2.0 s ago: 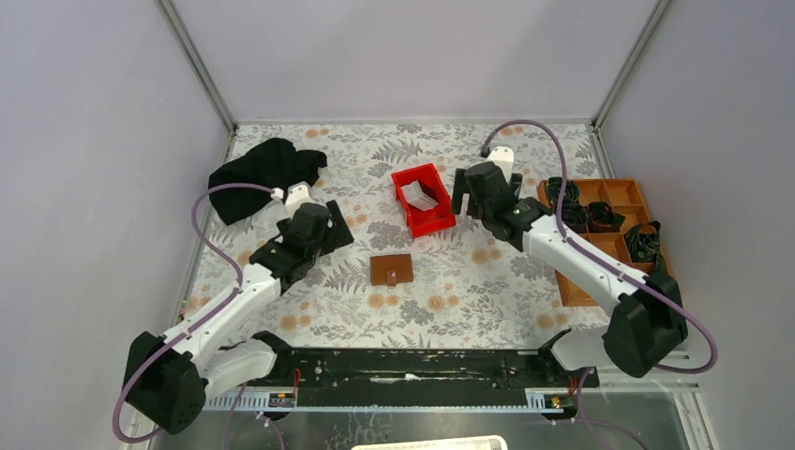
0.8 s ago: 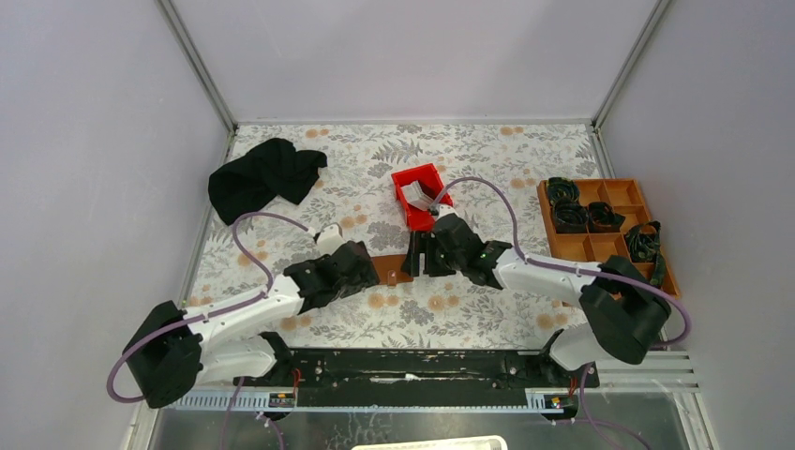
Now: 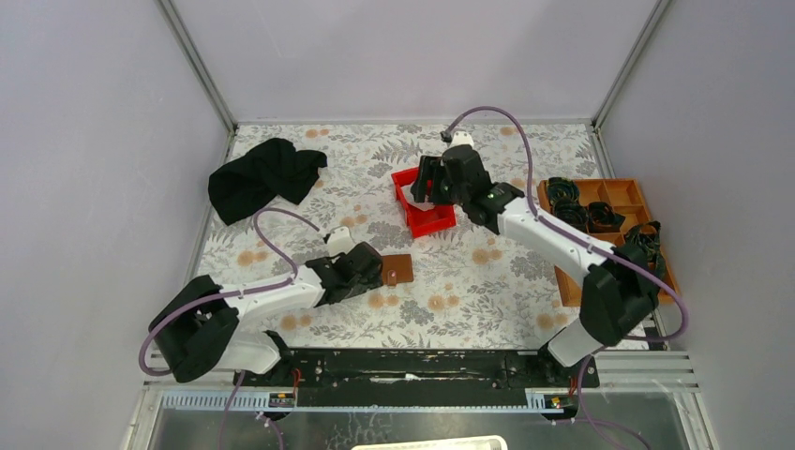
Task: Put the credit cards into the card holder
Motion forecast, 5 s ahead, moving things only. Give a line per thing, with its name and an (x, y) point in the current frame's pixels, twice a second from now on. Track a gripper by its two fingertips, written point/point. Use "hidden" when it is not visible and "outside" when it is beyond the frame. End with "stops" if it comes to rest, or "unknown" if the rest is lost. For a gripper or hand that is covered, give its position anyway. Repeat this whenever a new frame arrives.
robot's left gripper: (347, 288)/(375, 279) (348, 274)/(376, 266) (342, 270)/(370, 262) stops
robot's right gripper: (413, 189)/(436, 189) (411, 186)/(433, 185) (413, 182)/(432, 182) (412, 187)/(424, 188) (412, 188)/(421, 188) stops

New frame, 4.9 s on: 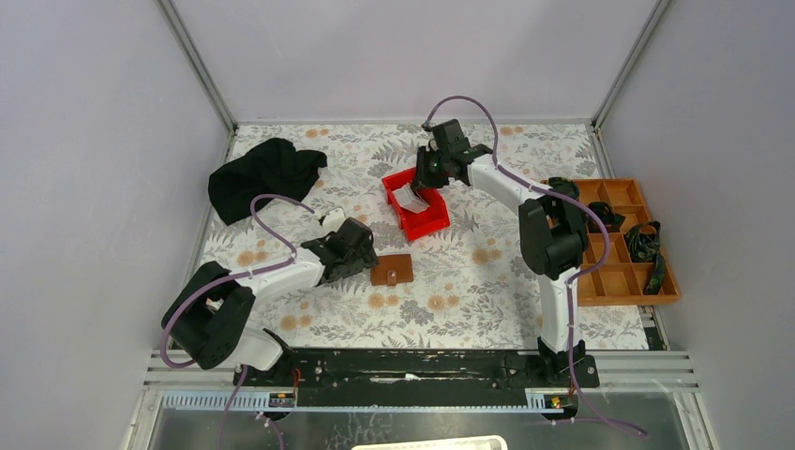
black credit card: (421, 194) (425, 193) (429, 191) (432, 170) (427, 211) (412, 250) (405, 256) (401, 250) (396, 244) (392, 242) (395, 237)
robot's left gripper: (344, 269)/(371, 259) (346, 266)/(373, 256) (347, 259)/(376, 247) (342, 226)/(371, 212) (368, 223)/(394, 220) (386, 237)/(406, 239) (393, 241)/(406, 244) (401, 246)/(404, 247) (400, 244)/(400, 244) (392, 242)/(392, 242) (397, 233)/(397, 233)
robot's right gripper: (412, 187)/(416, 187) (428, 183)/(428, 183) (430, 183)/(430, 183) (434, 160)/(434, 160) (434, 203)/(434, 203) (420, 232)/(420, 232) (413, 236)/(413, 236) (409, 230)/(409, 230) (408, 224)/(413, 225) (414, 230)/(423, 231) (409, 238)/(416, 240)

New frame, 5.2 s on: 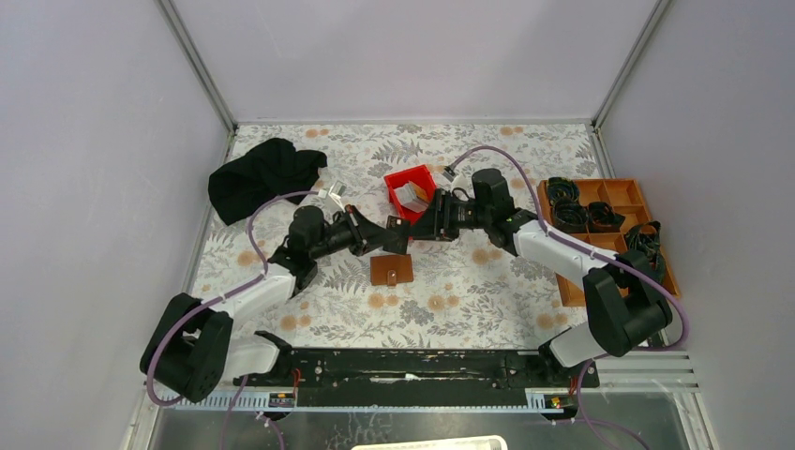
black credit card: (396, 235) (396, 233) (396, 232) (401, 239) (409, 252) (417, 277) (421, 300) (417, 300) (412, 293) (408, 283) (401, 267)
robot's left gripper: (397, 233)/(397, 233) (399, 230)/(399, 230) (394, 236)/(398, 229) (372, 238)/(381, 228) (355, 236)/(363, 230) (360, 240)/(365, 238) (368, 243)/(372, 242) (371, 249)/(374, 248) (368, 254)/(371, 253) (366, 258)/(368, 258) (361, 264)/(363, 263)
robot's right gripper: (406, 233)/(413, 235) (401, 233)/(406, 236) (400, 233)/(400, 233) (405, 238)/(405, 238) (408, 252)/(408, 252) (422, 277)/(422, 277) (426, 301)/(426, 301) (418, 298)/(418, 298) (415, 289)/(415, 289) (411, 279)/(411, 279) (401, 262)/(401, 262)

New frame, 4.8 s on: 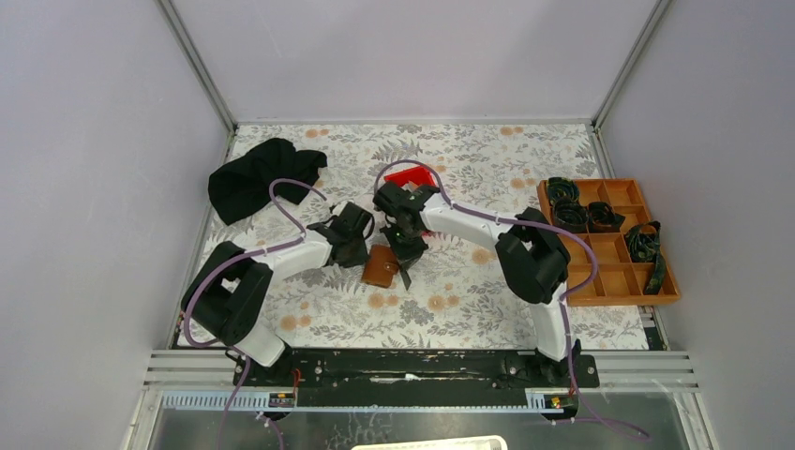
black credit card: (404, 273) (401, 257) (408, 246) (400, 238) (381, 254) (381, 257) (388, 256) (396, 255) stops
robot's left gripper: (362, 262)/(364, 261) (359, 268)/(361, 267) (353, 266)/(355, 265) (339, 258)/(350, 253) (325, 266)/(337, 259) (322, 270)/(334, 263) (322, 272)/(334, 265) (322, 273)/(335, 266) stops
robot's right gripper: (404, 269)/(404, 269) (396, 251)/(396, 251) (407, 240)/(407, 240) (396, 229)/(396, 229) (375, 247)/(375, 247) (379, 255)/(379, 255) (385, 248)/(385, 248) (398, 251)/(398, 251) (400, 244)/(400, 244) (404, 246)/(404, 246) (407, 249)/(407, 249)

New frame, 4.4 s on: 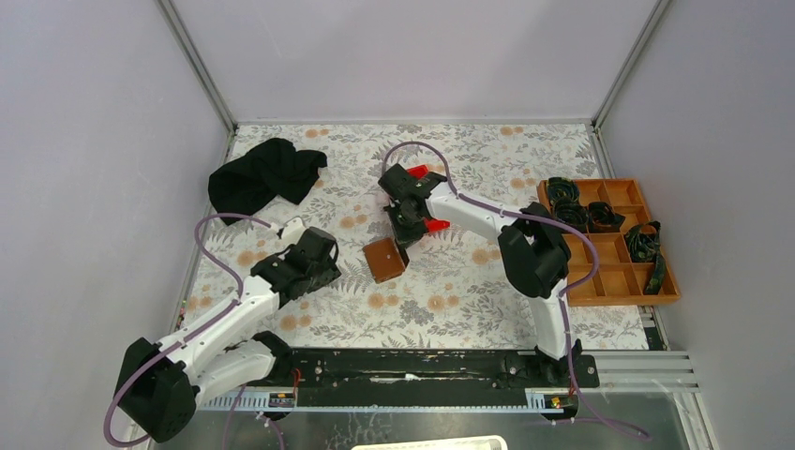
robot's left gripper: (324, 277)/(336, 270) (326, 277)/(338, 270) (327, 277)/(339, 271) (327, 278)/(339, 272) (328, 277)/(340, 272) (328, 278)/(341, 272) (331, 280)/(344, 275) (338, 280)/(350, 275) (341, 279)/(353, 275) stops

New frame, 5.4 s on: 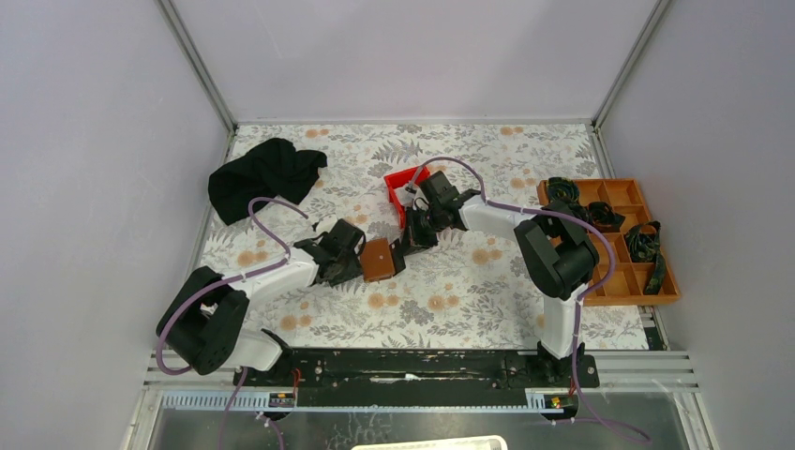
brown leather card holder: (376, 260) (375, 259) (374, 259) (373, 257) (372, 256) (365, 258) (359, 260) (355, 262) (349, 259) stops
black credit card: (396, 256) (393, 254) (391, 254) (388, 251) (383, 255) (374, 256) (367, 256) (360, 259) hidden hidden hidden
robot's left gripper: (347, 277)/(358, 272) (347, 277)/(358, 272) (347, 277)/(359, 272) (347, 277)/(359, 272) (346, 277)/(358, 273) (343, 280)/(355, 276) (337, 282)/(349, 277) (332, 285)/(345, 280) (327, 287)/(340, 282) (319, 272)/(331, 265) (316, 271)/(328, 262)
robot's right gripper: (399, 254)/(399, 254) (396, 252)/(396, 252) (394, 252)/(394, 252) (390, 249)/(390, 249) (387, 253)/(387, 253) (377, 256)/(377, 256) (362, 254)/(362, 254) (356, 262)/(356, 262) (348, 259)/(348, 259) (359, 250)/(359, 250) (362, 249)/(362, 249)

